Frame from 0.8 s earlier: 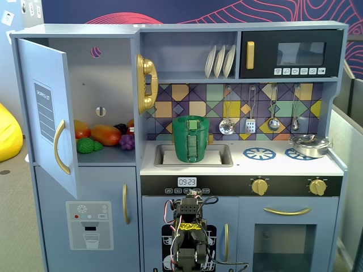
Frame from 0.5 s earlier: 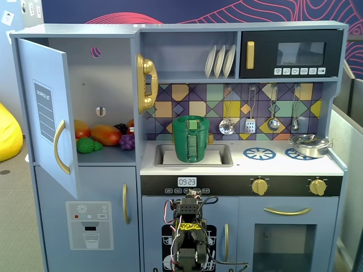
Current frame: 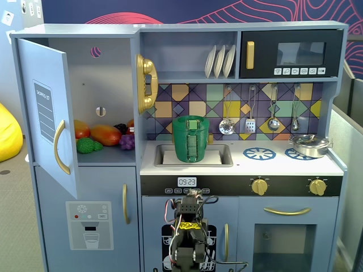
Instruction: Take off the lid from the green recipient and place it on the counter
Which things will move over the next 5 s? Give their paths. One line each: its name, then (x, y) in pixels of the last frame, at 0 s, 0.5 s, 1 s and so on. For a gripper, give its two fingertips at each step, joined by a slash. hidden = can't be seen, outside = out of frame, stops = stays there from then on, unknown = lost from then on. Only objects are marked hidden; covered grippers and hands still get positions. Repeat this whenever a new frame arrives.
green lid: (191, 123) (191, 123) (191, 123) (191, 123) (190, 123) (189, 119) (219, 106) (251, 126) (257, 149) (256, 156) (256, 156)
black robot gripper: (190, 201)/(195, 201) (189, 138)/(197, 138) (185, 125)/(200, 125) (187, 125)/(200, 125) (188, 124)/(200, 124) (185, 120)/(196, 120) (210, 110)/(221, 110) (239, 131)/(249, 130) (244, 151)/(256, 150) (238, 162)/(250, 161) (215, 180)/(223, 180)

